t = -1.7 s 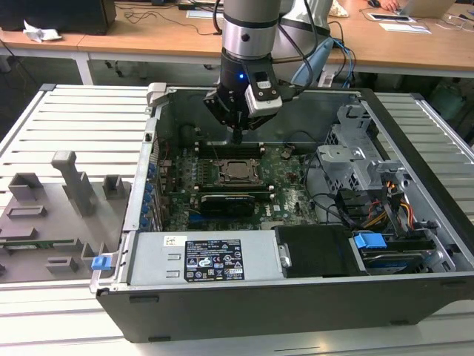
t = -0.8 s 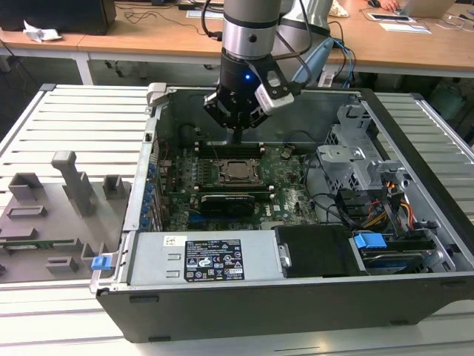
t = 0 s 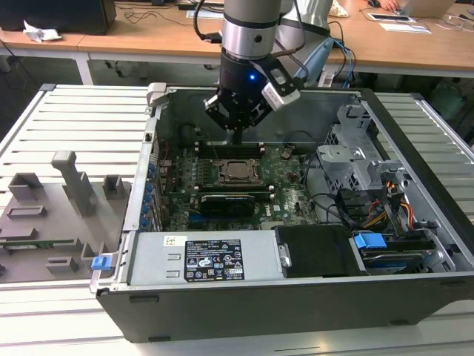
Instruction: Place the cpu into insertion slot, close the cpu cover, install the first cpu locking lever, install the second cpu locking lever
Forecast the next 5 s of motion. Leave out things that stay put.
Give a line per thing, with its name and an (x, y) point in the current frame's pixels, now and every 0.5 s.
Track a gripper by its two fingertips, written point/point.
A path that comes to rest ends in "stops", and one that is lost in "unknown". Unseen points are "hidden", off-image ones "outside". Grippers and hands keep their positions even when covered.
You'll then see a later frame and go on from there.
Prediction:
gripper: (235, 151)/(234, 151) (227, 151)/(227, 151) (220, 152)/(220, 152) (211, 153)/(211, 153) (209, 154)/(208, 154) (207, 155)/(207, 155) (206, 156)/(206, 156) (205, 155)/(205, 155) (204, 154)/(204, 154) stops

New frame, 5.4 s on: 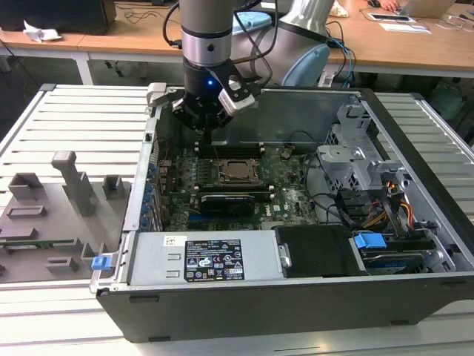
metal cpu locking lever: (216, 152) (217, 152) (218, 151) (219, 151) (224, 151) (229, 152) (233, 153) stops
gripper: (206, 150)/(206, 150) (210, 150)/(209, 150) (211, 150)/(211, 150) (214, 150)/(213, 150) (216, 150)/(215, 150) (218, 150)/(218, 150) (220, 150)/(220, 150) stops

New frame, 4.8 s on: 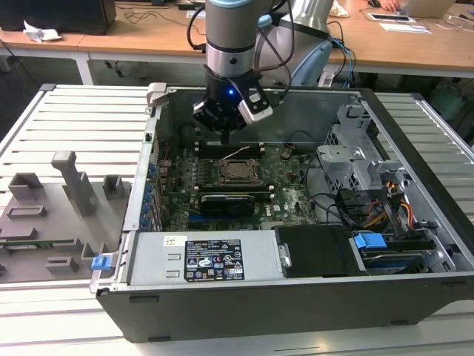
gripper: (223, 149)/(223, 149) (226, 152)/(226, 152) (230, 154)/(230, 154) (233, 155)/(233, 155) (236, 156)/(236, 156) (239, 156)/(238, 156) (240, 157)/(240, 157) (241, 158)/(240, 158) (241, 159)/(241, 159) stops

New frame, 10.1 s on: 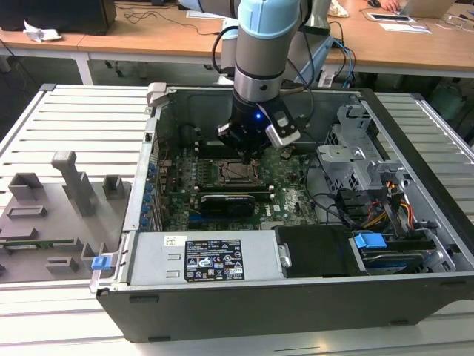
gripper: (245, 168)/(245, 168) (246, 164)/(245, 164) (246, 160)/(246, 160) (247, 165)/(247, 165) (248, 168)/(247, 168) (248, 169)/(248, 169) (248, 170)/(248, 170) (248, 175)/(248, 175) (248, 181)/(248, 181) (241, 182)/(241, 182) (234, 184)/(233, 185)

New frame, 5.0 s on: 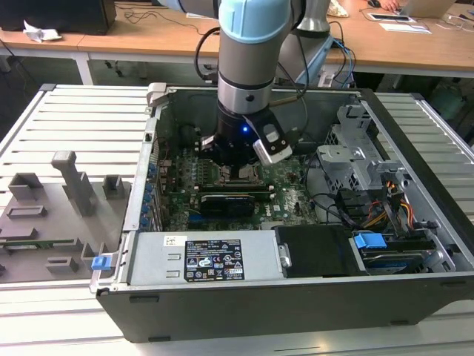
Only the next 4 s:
gripper: (234, 184)/(233, 185) (228, 187)/(228, 187) (226, 188)/(226, 188) (223, 190)/(223, 190) (219, 191)/(219, 191) stops

